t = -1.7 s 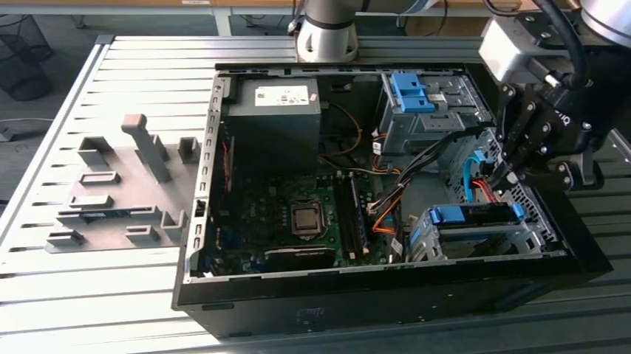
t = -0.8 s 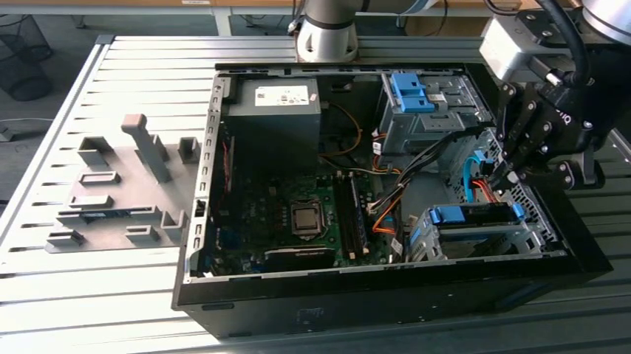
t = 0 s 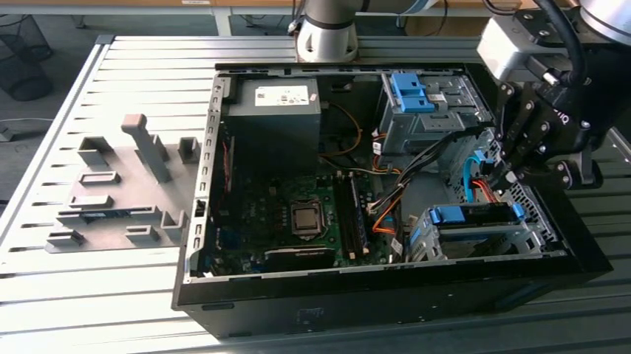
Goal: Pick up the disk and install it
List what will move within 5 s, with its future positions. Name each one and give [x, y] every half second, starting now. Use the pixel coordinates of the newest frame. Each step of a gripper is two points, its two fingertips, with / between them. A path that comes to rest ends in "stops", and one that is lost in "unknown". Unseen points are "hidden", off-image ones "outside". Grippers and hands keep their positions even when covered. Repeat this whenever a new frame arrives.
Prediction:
gripper: [500, 182]/[501, 182] [501, 180]/[502, 180] [506, 174]/[506, 175] [503, 170]/[504, 170] [499, 163]/[499, 163] [495, 157]/[495, 157] [493, 157]/[493, 157] [489, 155]/[494, 164] [487, 159]/[492, 168] [486, 165]/[491, 174] [487, 171]/[490, 177]

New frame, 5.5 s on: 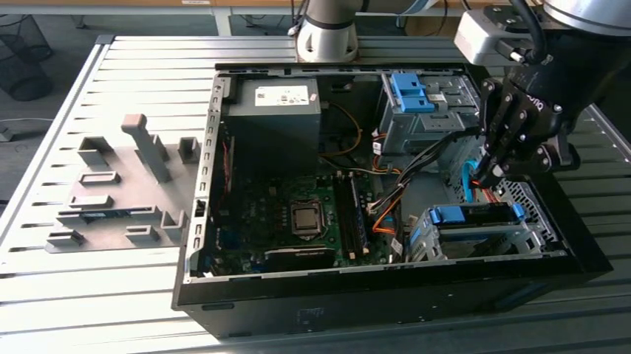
gripper: [487, 175]/[490, 180] [488, 179]/[490, 183] [486, 181]/[489, 185] [487, 190]/[489, 194] [484, 196]/[487, 200] [483, 196]/[485, 200] [480, 189]/[482, 193] [481, 193]/[483, 198] [483, 197]/[485, 201] stops

